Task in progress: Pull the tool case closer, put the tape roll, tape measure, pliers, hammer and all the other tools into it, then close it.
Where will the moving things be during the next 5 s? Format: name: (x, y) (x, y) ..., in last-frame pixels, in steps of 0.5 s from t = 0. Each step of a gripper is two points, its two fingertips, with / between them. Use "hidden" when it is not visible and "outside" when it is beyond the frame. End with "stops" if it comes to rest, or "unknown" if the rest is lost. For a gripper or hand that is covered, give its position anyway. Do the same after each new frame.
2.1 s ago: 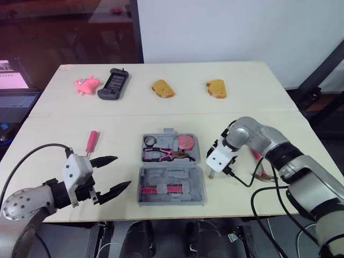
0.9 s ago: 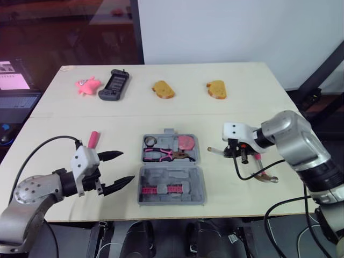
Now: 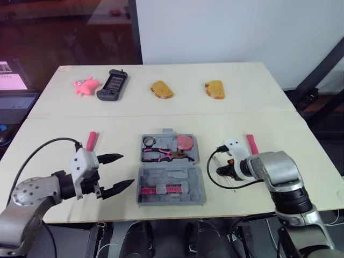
clear tester screwdriver: (225, 175) (225, 175) (225, 175) (227, 174) (227, 157) (208, 159) (183, 165) (167, 169) (164, 169) stops
left gripper: (124, 156)/(135, 180) (124, 152)/(134, 176) (128, 156)/(136, 183) (130, 156)/(138, 184) (127, 156)/(134, 183) (119, 161)/(128, 187) (109, 166)/(120, 192) (104, 169)/(115, 194) (104, 169)/(116, 192) (104, 168)/(116, 192) (105, 165)/(116, 189)
right gripper: (221, 168)/(217, 172) (237, 144)/(224, 156) (229, 168)/(217, 177) (226, 169)/(223, 173) (226, 154)/(223, 157) (207, 156)/(205, 160) (183, 163)/(182, 167) (168, 167)/(167, 171) (164, 166)/(163, 172) (162, 163)/(159, 173) (148, 157)/(149, 165)

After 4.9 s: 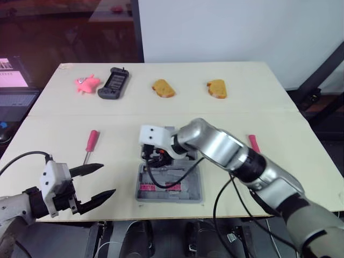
left gripper: (104, 165)/(116, 189) (106, 164)/(117, 188) (105, 163)/(116, 188) (106, 162)/(116, 186) (75, 166)/(87, 184) (29, 179)/(49, 191) (38, 170)/(58, 183) (64, 164)/(82, 180) (78, 158)/(97, 171) (131, 143)/(134, 168) (152, 140)/(150, 170)
right gripper: (145, 156)/(146, 165) (160, 161)/(160, 164) (162, 170)/(162, 173) (158, 151)/(159, 156) (228, 150)/(223, 170) (291, 161)/(275, 177) (269, 146)/(257, 163) (228, 139)/(223, 160) (214, 137)/(211, 162) (259, 159)/(243, 176) (278, 163)/(261, 171)

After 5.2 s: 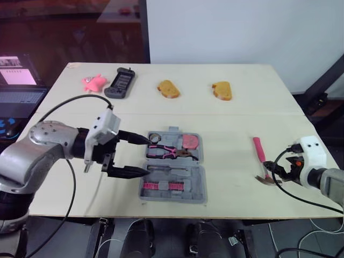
pink-handled hammer: (264, 163) (264, 163) (262, 160) (234, 149) (206, 154) (193, 166) (184, 172) (173, 176) (170, 176) stops
left gripper: (152, 142)/(150, 173) (148, 146)/(151, 176) (145, 146)/(148, 176) (132, 154)/(137, 181) (113, 169)/(121, 195) (103, 175)/(113, 202) (97, 176)/(109, 202) (93, 176)/(106, 201) (92, 177)/(105, 203) (91, 180)/(104, 205) (94, 173)/(106, 199)
right gripper: (279, 160)/(263, 164) (270, 168)/(255, 169) (268, 166)/(260, 167) (242, 152)/(239, 155) (216, 153)/(214, 157) (203, 163)/(202, 167) (192, 169)/(192, 173) (183, 173)/(182, 177) (180, 172)/(178, 179) (178, 171)/(175, 180) (168, 154)/(167, 169)

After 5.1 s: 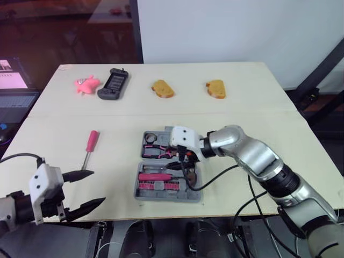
left gripper: (95, 172)/(106, 198) (97, 171)/(107, 198) (100, 170)/(110, 196) (91, 169)/(103, 192) (76, 167)/(89, 187) (61, 166)/(76, 183) (15, 173)/(37, 180) (24, 168)/(47, 168) (53, 154)/(76, 153) (74, 149)/(93, 146) (85, 149)/(97, 146)
right gripper: (166, 150)/(165, 167) (164, 172)/(164, 175) (163, 173)/(163, 176) (178, 166)/(177, 172) (205, 152)/(200, 165) (232, 139)/(224, 157) (255, 141)/(243, 154) (203, 122)/(202, 144) (180, 125)/(183, 152) (184, 123)/(183, 149) (187, 123)/(184, 147)

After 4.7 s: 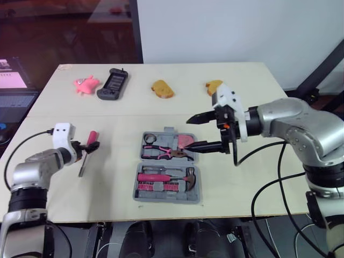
pink-handled screwdriver: (89, 152) (89, 152) (91, 173) (109, 177) (112, 178) (114, 177) stops
left gripper: (82, 147)/(99, 143) (87, 150)/(95, 148) (91, 169)/(98, 167) (108, 172)/(115, 171) (106, 172)/(122, 168) (96, 178)/(115, 165) (86, 185)/(104, 161) (93, 177)/(112, 160) (100, 168)/(119, 159) (105, 163)/(123, 159) (107, 163)/(122, 161)
right gripper: (186, 123)/(183, 148) (188, 123)/(184, 147) (183, 123)/(180, 148) (180, 124)/(177, 148) (181, 124)/(178, 148) (183, 129)/(182, 155) (186, 135)/(187, 164) (186, 133)/(185, 162) (186, 132)/(184, 160) (186, 130)/(183, 158) (187, 128)/(184, 156)

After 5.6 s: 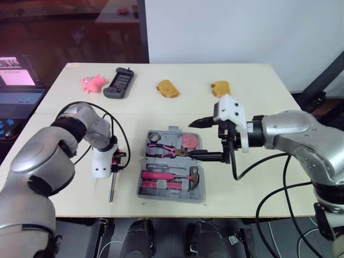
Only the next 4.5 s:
pink-handled screwdriver: (114, 174) (111, 175) (112, 174) (112, 174) (116, 173) (67, 180) (111, 178) (119, 171) stops
left gripper: (110, 162)/(120, 162) (106, 164)/(116, 163) (106, 163)/(117, 162) (107, 163)/(118, 162) (111, 164)/(119, 164) (58, 177)/(63, 174) (108, 178)/(113, 182) (116, 174)/(124, 173) (112, 173)/(129, 174) (92, 157)/(110, 159)
right gripper: (188, 126)/(185, 154) (187, 126)/(185, 154) (187, 126)/(183, 154) (187, 125)/(184, 153) (187, 125)/(183, 153) (185, 127)/(183, 155) (183, 129)/(181, 157) (182, 133)/(180, 161) (183, 133)/(180, 161) (183, 136)/(181, 165)

